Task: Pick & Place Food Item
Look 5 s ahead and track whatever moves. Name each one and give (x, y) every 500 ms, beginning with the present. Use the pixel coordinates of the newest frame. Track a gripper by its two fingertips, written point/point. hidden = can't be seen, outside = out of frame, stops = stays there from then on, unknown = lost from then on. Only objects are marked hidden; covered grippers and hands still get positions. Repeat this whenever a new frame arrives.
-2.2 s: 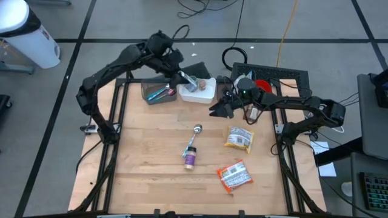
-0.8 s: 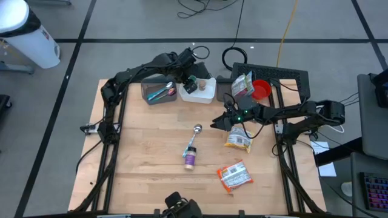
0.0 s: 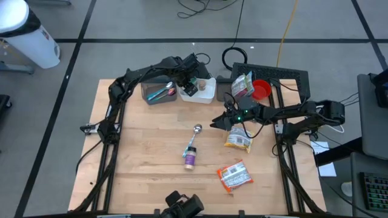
robot's left gripper: (185, 86)/(190, 90) (186, 89)/(191, 93) (186, 89)/(191, 93) (187, 88)/(192, 93) (187, 85)/(192, 92) (195, 74)/(200, 79) (192, 86)/(194, 91) (169, 102)/(169, 107) (158, 92)/(159, 96) stops
robot's right gripper: (210, 125)/(212, 121) (210, 125)/(212, 121) (210, 125)/(212, 121) (210, 125)/(212, 121) (210, 125)/(212, 121) (210, 125)/(212, 121) (208, 116)/(212, 113) (209, 111)/(214, 108) stops

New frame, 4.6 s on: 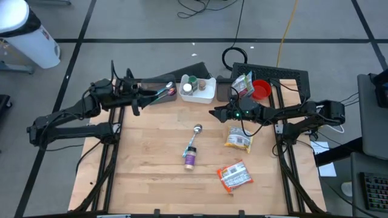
robot's left gripper: (158, 92)/(159, 96) (158, 92)/(159, 96) (158, 92)/(159, 96) (158, 92)/(159, 96) (158, 92)/(159, 96) (158, 92)/(159, 96) (158, 89)/(158, 93) (157, 82)/(157, 87) (161, 84)/(162, 89) (169, 94)/(169, 99) (169, 104)/(169, 109)
robot's right gripper: (209, 111)/(213, 108) (209, 111)/(213, 108) (209, 111)/(213, 108) (209, 111)/(213, 108) (209, 111)/(213, 108) (209, 104)/(213, 104) (211, 96)/(213, 97) (213, 92)/(215, 94) (208, 85)/(207, 81) (199, 102)/(207, 92) (210, 123)/(217, 110)

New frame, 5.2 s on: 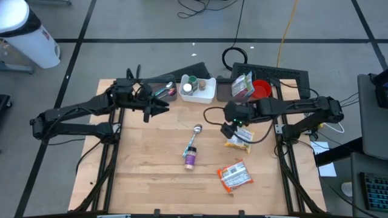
yellow snack bag: (239, 139) (239, 139) (239, 139) (239, 138) (239, 138) (238, 138) (236, 139) (238, 141) (235, 136) (222, 126) (206, 108)
robot's left gripper: (170, 105)/(170, 110) (182, 120)/(182, 123) (187, 115)/(186, 119) (189, 106)/(188, 109) (189, 105)/(188, 108) (189, 104)/(189, 106) (189, 103)/(189, 106) (189, 102)/(189, 105) (189, 104)/(189, 106) (193, 109)/(192, 113) (203, 107)/(204, 114)
robot's right gripper: (221, 128)/(230, 118) (243, 134)/(255, 128) (244, 147)/(254, 147) (246, 147)/(255, 147) (242, 147)/(249, 147) (243, 147)/(246, 147) (243, 148)/(243, 148) (240, 146)/(240, 146) (238, 135)/(238, 135) (223, 125)/(223, 125) (211, 104)/(211, 104)

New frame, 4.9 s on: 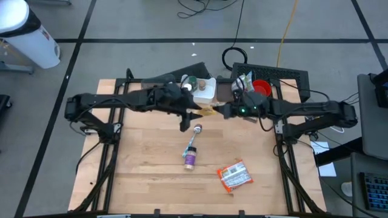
yellow snack bag: (207, 110) (204, 99) (205, 97) (204, 94) (204, 92) (204, 90) (204, 89) (206, 88) (209, 88) (208, 95) (207, 99)
robot's left gripper: (202, 110)/(203, 117) (204, 97)/(206, 104) (208, 93)/(210, 102) (207, 93)/(209, 101) (205, 91)/(207, 98) (206, 92)/(206, 93) (207, 91)/(207, 92) (207, 90)/(207, 90) (204, 81)/(204, 81) (205, 84)/(205, 84) (204, 90)/(204, 90)
robot's right gripper: (213, 108)/(213, 108) (209, 97)/(209, 97) (208, 95)/(208, 95) (207, 92)/(207, 92) (207, 90)/(207, 90) (207, 90)/(207, 90) (207, 90)/(207, 90) (208, 88)/(209, 88) (213, 98)/(211, 96) (230, 90)/(229, 85) (216, 97)/(218, 89)

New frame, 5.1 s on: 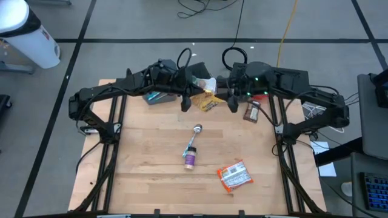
yellow snack bag: (207, 100) (208, 101) (208, 101) (208, 101) (208, 100) (210, 95) (215, 88) (222, 84) (229, 81) (231, 82) (231, 84)
robot's left gripper: (204, 91)/(204, 91) (205, 93)/(205, 93) (205, 93)/(205, 93) (206, 93)/(206, 93) (206, 92)/(206, 93) (201, 77)/(203, 82) (177, 54)/(180, 59) (173, 61)/(175, 66) (182, 79)/(183, 84) (187, 73)/(188, 78) (187, 73)/(188, 77)
robot's right gripper: (215, 95)/(217, 87) (212, 96)/(215, 89) (213, 99)/(215, 94) (214, 97)/(214, 96) (214, 96)/(214, 96) (214, 96)/(214, 96) (219, 82)/(219, 82) (228, 77)/(228, 77) (230, 76)/(230, 76) (234, 76)/(234, 76) (234, 82)/(234, 82)

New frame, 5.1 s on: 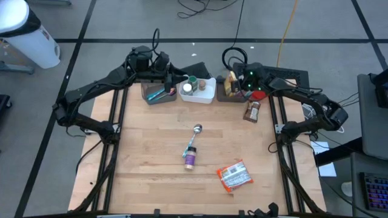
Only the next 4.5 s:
robot's left gripper: (187, 73)/(188, 77) (187, 73)/(188, 77) (187, 70)/(189, 75) (187, 70)/(189, 75) (188, 72)/(189, 77) (188, 72)/(189, 77) (187, 70)/(189, 75) (180, 65)/(179, 70) (185, 104)/(182, 109) (185, 131)/(183, 136)
robot's right gripper: (234, 83)/(234, 83) (235, 83)/(235, 83) (237, 83)/(237, 83) (237, 84)/(237, 84) (237, 84)/(237, 84) (236, 83)/(237, 83) (236, 82)/(238, 82) (231, 84)/(232, 83) (214, 91)/(215, 90) (198, 106)/(198, 105)

